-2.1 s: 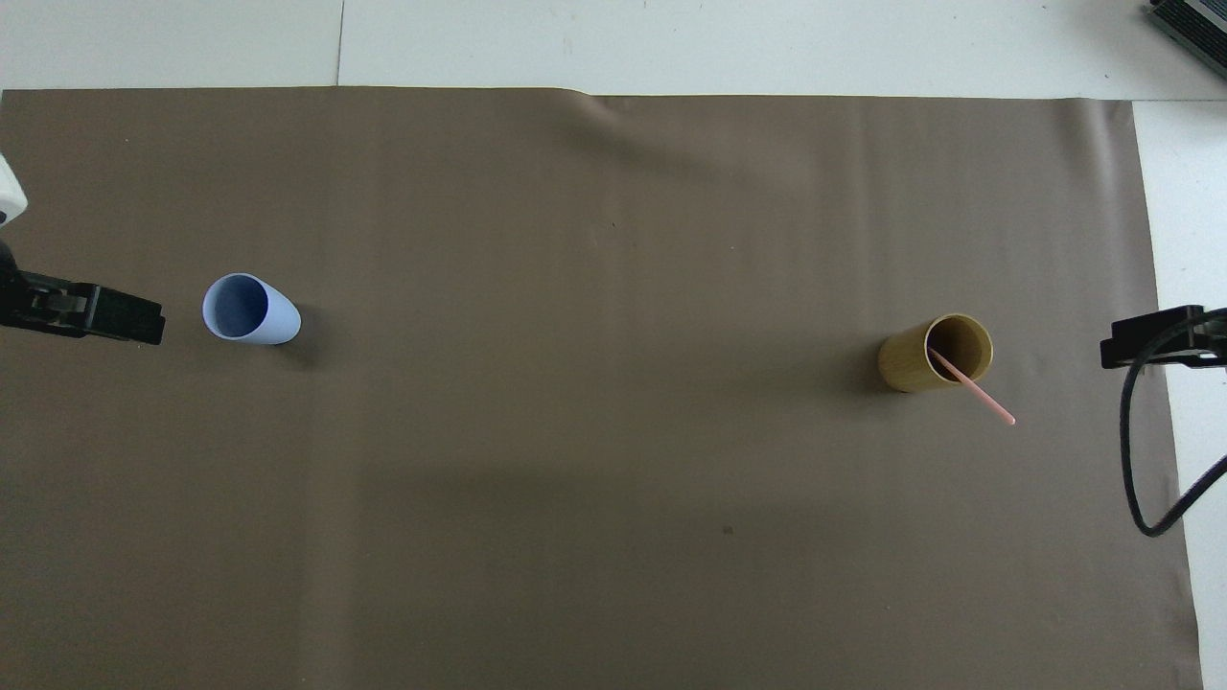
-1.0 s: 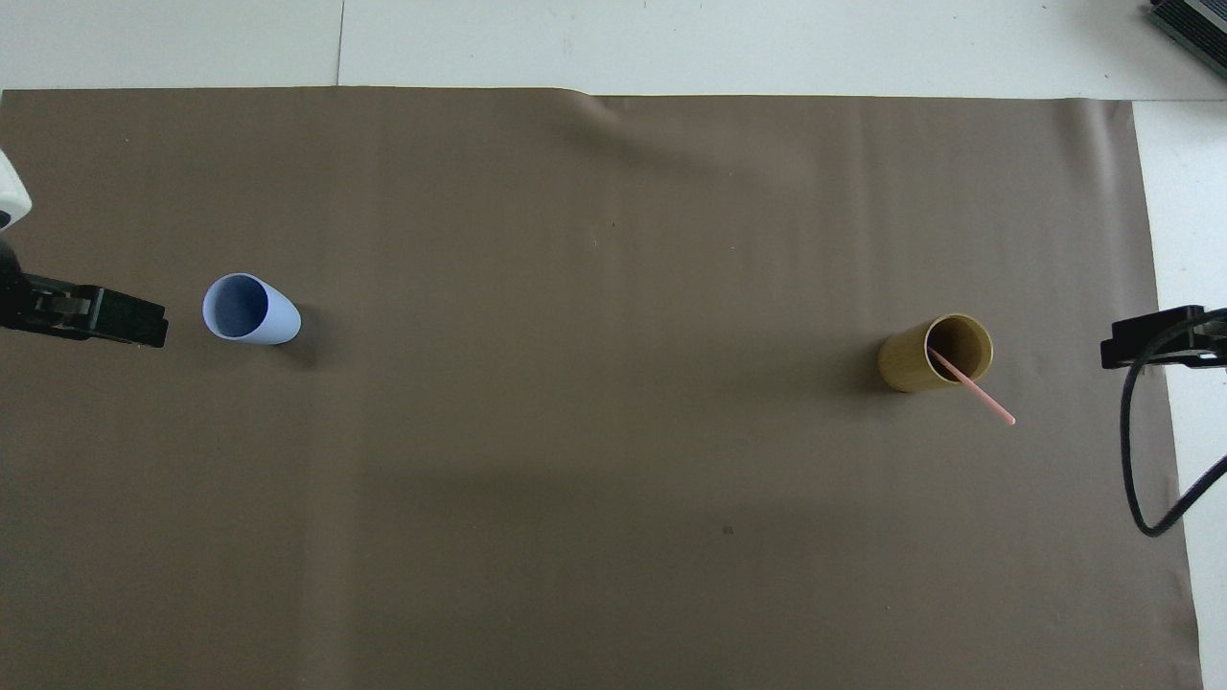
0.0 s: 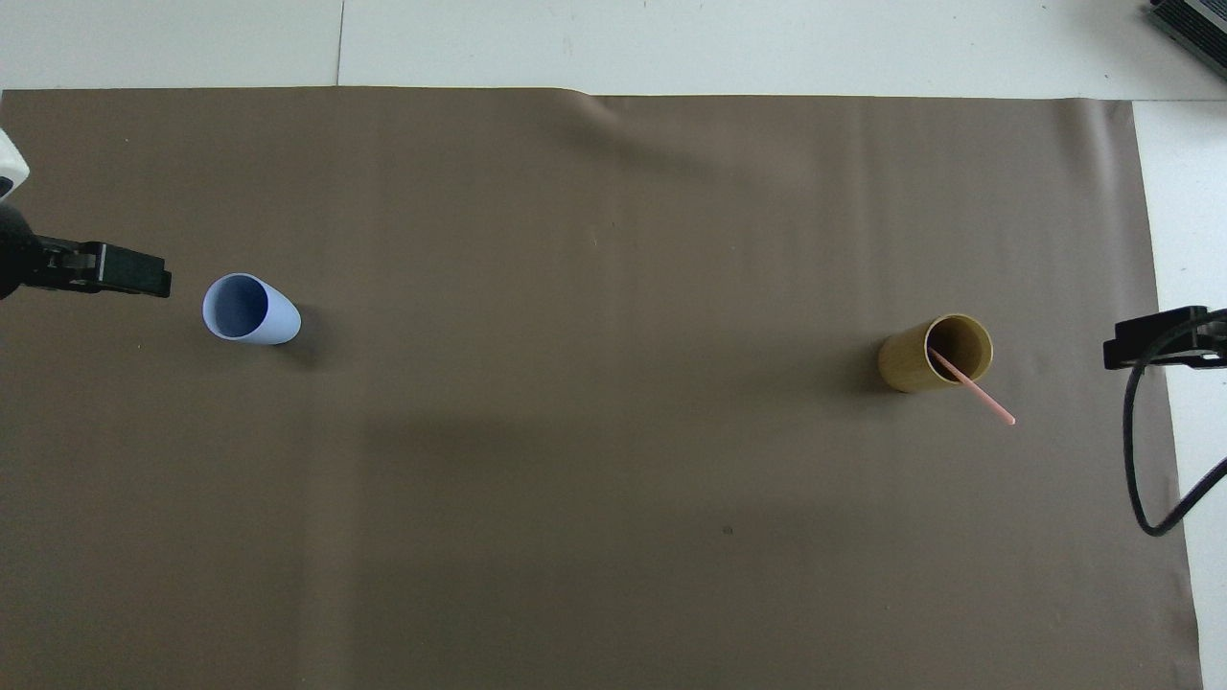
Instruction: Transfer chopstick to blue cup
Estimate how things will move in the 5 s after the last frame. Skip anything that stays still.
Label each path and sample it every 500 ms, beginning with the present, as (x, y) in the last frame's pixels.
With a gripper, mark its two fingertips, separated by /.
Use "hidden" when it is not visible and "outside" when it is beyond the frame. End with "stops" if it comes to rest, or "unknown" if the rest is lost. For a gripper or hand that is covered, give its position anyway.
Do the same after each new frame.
blue cup: (251, 310) (251, 310) (251, 310) (251, 310) (335, 309) (496, 343) (586, 384) (594, 395) stops
robot's left gripper: (156, 282)/(48, 276) (194, 281)/(107, 275) (233, 291)/(158, 288) (235, 306)/(205, 305) (289, 297)/(286, 297) (479, 336)/(476, 336) (571, 387)/(565, 387) (602, 387)/(541, 385) (489, 371)/(404, 369) (278, 335)/(172, 330) (173, 315)/(53, 307)
robot's right gripper: outside/(1114, 356) outside/(1114, 356) outside/(1116, 358) outside/(1116, 358) outside/(1118, 359) outside/(1124, 359) outside/(1131, 358) outside/(1131, 359) (1213, 380)/(1101, 373) (1075, 397)/(985, 395) (1045, 412)/(964, 415)

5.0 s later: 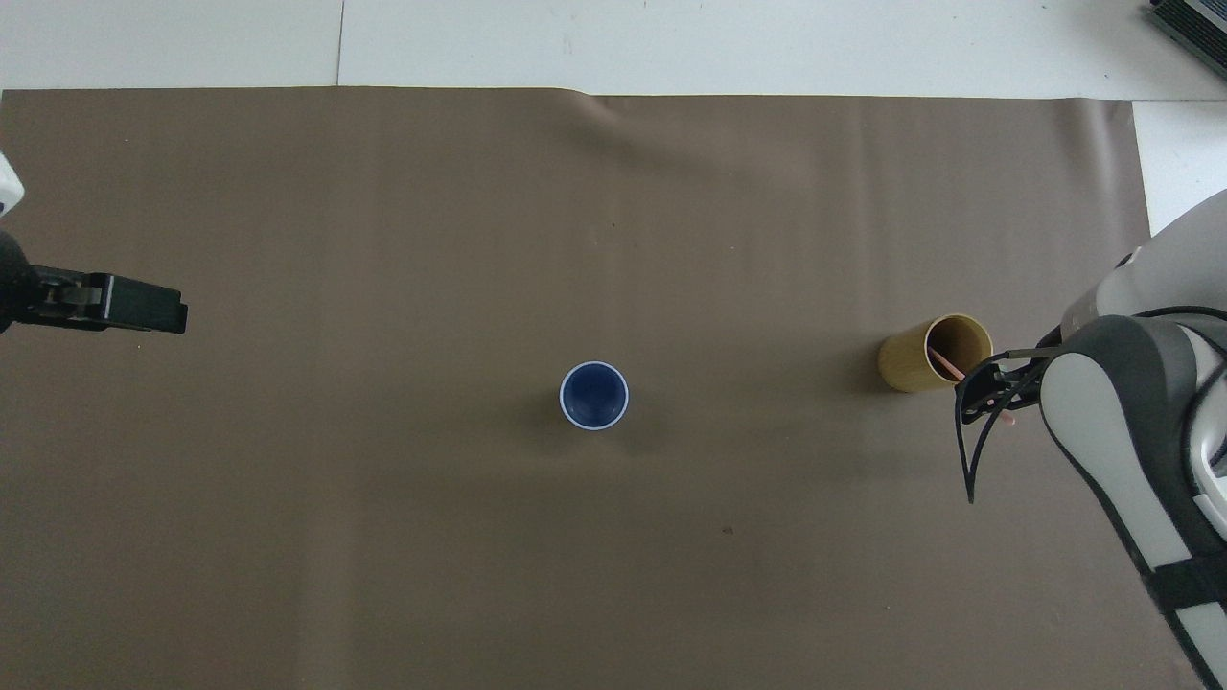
pink chopstick: (968, 383) (965, 380) (969, 376) (999, 386) (985, 403) (822, 410) (649, 414) (573, 420) (576, 421) stops
robot's left gripper: (173, 315)/(53, 307) (179, 343)/(60, 334) (173, 349)/(53, 338) stops
robot's right gripper: (1045, 412)/(964, 415) (1002, 426)/(975, 425) (997, 430)/(992, 430) (1031, 439)/(1025, 439) (1065, 494)/(1059, 493) (836, 498)/(830, 495) (597, 468)/(592, 463) (530, 451)/(526, 446) (541, 461)/(538, 456) (554, 474)/(537, 449) (627, 468)/(559, 400)

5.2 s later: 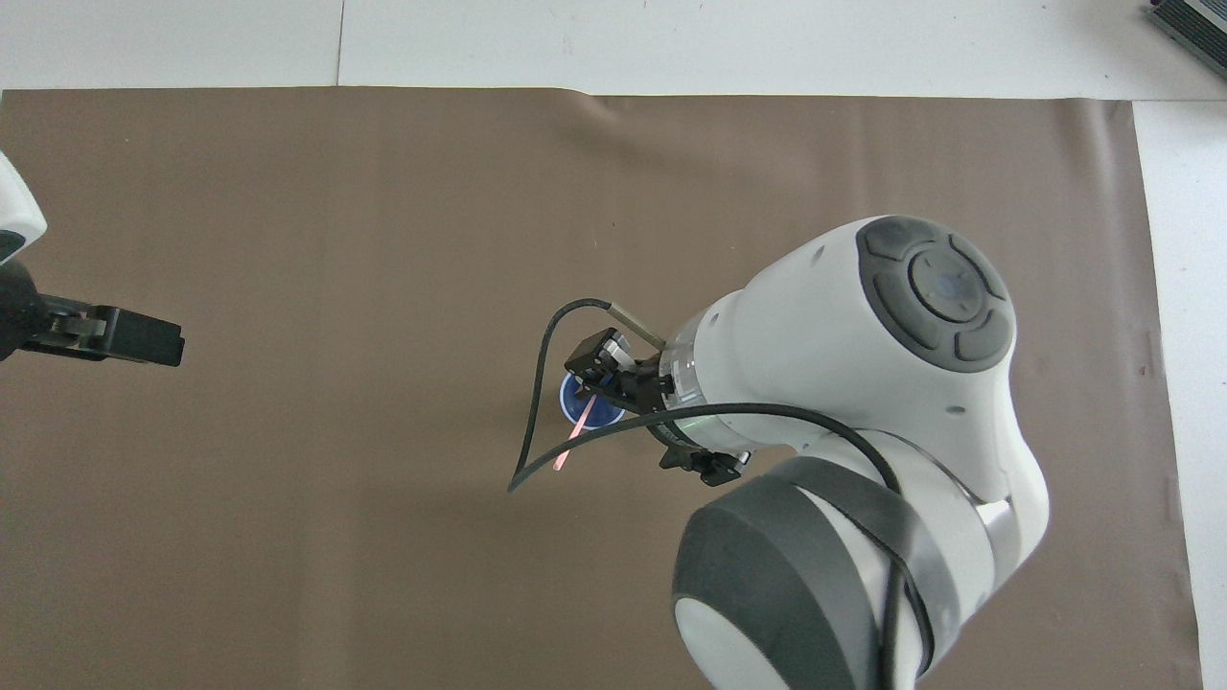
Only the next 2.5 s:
robot's left gripper: (169, 349)/(49, 336) (145, 345)/(24, 336) (137, 347)/(18, 326) stops
robot's right gripper: (664, 453)/(588, 391) (889, 340)/(789, 313) (1015, 333)/(900, 305) (1207, 323)/(1080, 298) (1219, 347)/(1096, 341) (1221, 372)/(1103, 362)

